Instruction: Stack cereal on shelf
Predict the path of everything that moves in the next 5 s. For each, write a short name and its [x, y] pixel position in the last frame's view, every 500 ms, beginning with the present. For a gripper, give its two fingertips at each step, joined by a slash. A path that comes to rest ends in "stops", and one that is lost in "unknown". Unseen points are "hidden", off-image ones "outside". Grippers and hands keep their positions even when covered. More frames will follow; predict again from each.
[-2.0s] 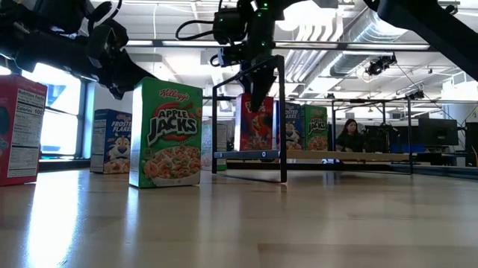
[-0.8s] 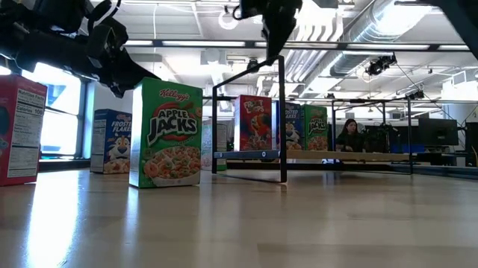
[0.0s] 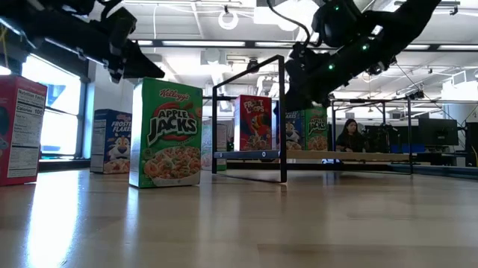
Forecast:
robot's left gripper: [165, 75]/[165, 75] [157, 88]/[157, 88] [151, 95]/[152, 94] [122, 96]/[123, 96] [118, 108]/[121, 108] [114, 118]/[119, 118] [116, 121]/[119, 121] [116, 119]/[121, 119] [115, 126]/[118, 126] [117, 118]/[122, 116] [118, 115]/[123, 112]
robot's right gripper: [273, 111]/[273, 111] [269, 117]/[269, 117] [269, 117]/[269, 117] [274, 100]/[274, 100] [273, 97]/[273, 97] [272, 95]/[272, 95] stops

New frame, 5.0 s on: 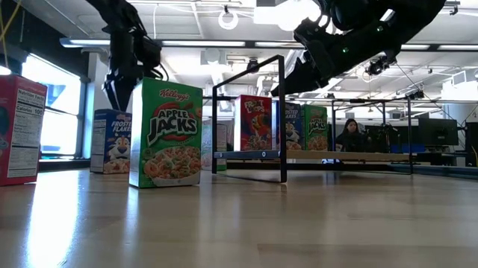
red Froot Loops box: hidden hidden hidden hidden [135, 116] [156, 94] [197, 84] [237, 74] [270, 69] [274, 89] [267, 98]
robot's left gripper: [118, 115]/[123, 112] [120, 115]/[127, 112] [114, 121]/[120, 121] [112, 130]/[116, 131] [115, 125]/[117, 125] [150, 73]/[153, 71] [183, 22]/[186, 15] [236, 23]/[241, 14] [256, 59]/[261, 52] [259, 78]/[265, 71] [259, 80]/[268, 71]
robot's right gripper: [271, 92]/[271, 92] [271, 92]/[271, 92] [272, 94]/[272, 94] [272, 94]/[272, 94] [272, 94]/[272, 94] [303, 71]/[303, 71] [320, 73]/[320, 73] [328, 75]/[328, 75] stops

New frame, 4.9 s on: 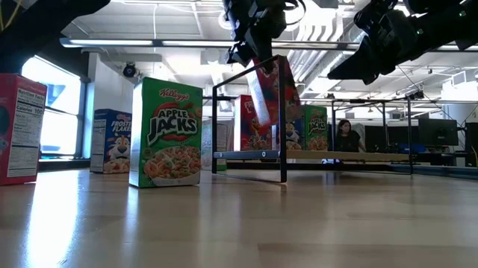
red Froot Loops box: [273, 91] [249, 118] [249, 118] [249, 118] [249, 118] [261, 119] [268, 119] stops
robot's left gripper: [259, 80]/[267, 72] [261, 73]/[268, 67] [227, 16]/[227, 16] [210, 89]/[210, 89] [229, 119]/[229, 119] [242, 129]/[242, 129] [248, 129]/[248, 129] [249, 126]/[249, 126] [249, 111]/[249, 111] [232, 111]/[232, 111] [230, 112]/[230, 112]
robot's right gripper: [328, 75]/[328, 75] [330, 75]/[330, 75] [331, 79]/[331, 79] [326, 70]/[326, 70] [311, 76]/[311, 76] [297, 104]/[297, 104] [284, 115]/[284, 115] [267, 122]/[267, 122] [272, 123]/[272, 123] [285, 131]/[285, 131] [281, 125]/[281, 125]

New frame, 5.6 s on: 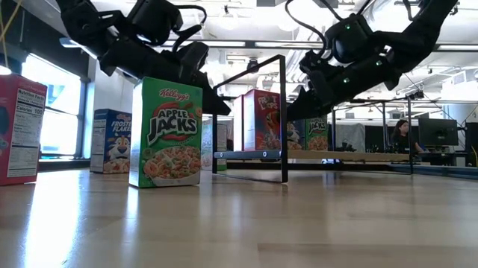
blue Frosted Flakes box: [114, 141] [114, 141] [114, 141] [114, 141] [114, 141] [114, 139] [114, 136] [131, 112] [178, 71] [183, 68] [189, 65]
robot's left gripper: [230, 112]/[230, 112] [222, 91]/[222, 91] [181, 79]/[181, 79] [117, 94]/[124, 88] [99, 110]/[113, 107] [104, 121]/[117, 120] [108, 115]/[113, 114] [122, 89]/[123, 85] [162, 56]/[159, 48] [170, 52]/[166, 44] [175, 47]/[171, 38]
robot's right gripper: [277, 118]/[277, 118] [279, 105]/[279, 105] [293, 82]/[293, 82] [294, 81]/[294, 81] [295, 86]/[295, 86] [296, 87]/[296, 87] [296, 87]/[296, 87] [277, 31]/[272, 47] [208, 14]/[209, 41] [185, 19]/[189, 45] [185, 20]/[186, 39]

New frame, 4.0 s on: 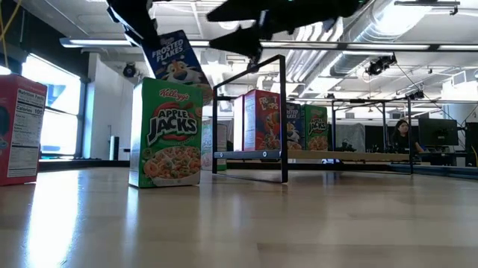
blue Frosted Flakes box: [178, 71] [183, 68] [189, 65] [190, 51] [245, 49] [301, 47] [319, 87] [323, 112] [323, 122] stops
robot's left gripper: [162, 56]/[159, 48] [170, 52]/[166, 44] [175, 47]/[171, 38] [174, 37]/[170, 23] [171, 21]/[166, 6] [168, 31]/[165, 21] [171, 19]/[169, 13] [188, 11]/[188, 10] [209, 27]/[209, 27] [210, 34]/[210, 34] [220, 58]/[220, 58]
robot's right gripper: [208, 14]/[209, 41] [185, 19]/[189, 45] [185, 20]/[186, 39] [186, 9]/[186, 24] outside outside [323, 63]/[319, 69] [314, 86]/[312, 91] [312, 95]/[312, 103] [321, 62]/[319, 73] [350, 100]/[350, 100]

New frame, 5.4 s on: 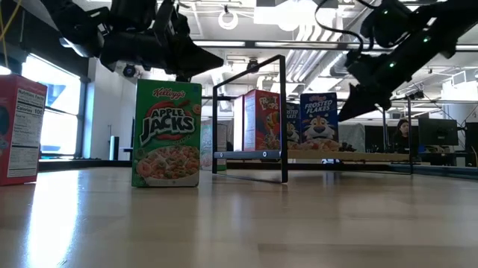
blue Frosted Flakes box: [319, 122] [315, 122] [314, 122] [309, 123] [306, 123] [303, 123] [301, 123] stops
robot's left gripper: [224, 63]/[224, 63] [223, 68]/[223, 68] [223, 70]/[223, 70] [222, 70]/[222, 70] [222, 70]/[222, 70] [223, 70]/[223, 70] [222, 71]/[222, 71] [221, 74]/[221, 74] [221, 74]/[221, 74] [218, 69]/[218, 69] [200, 83]/[200, 83]
robot's right gripper: [336, 120]/[336, 120] [332, 114]/[332, 114] [331, 125]/[332, 125] [318, 135]/[318, 135] [316, 133]/[316, 133] [316, 136]/[316, 136] [309, 152]/[309, 152] [314, 147]/[314, 147] [316, 139]/[316, 139] [315, 132]/[315, 132] [322, 96]/[322, 96]

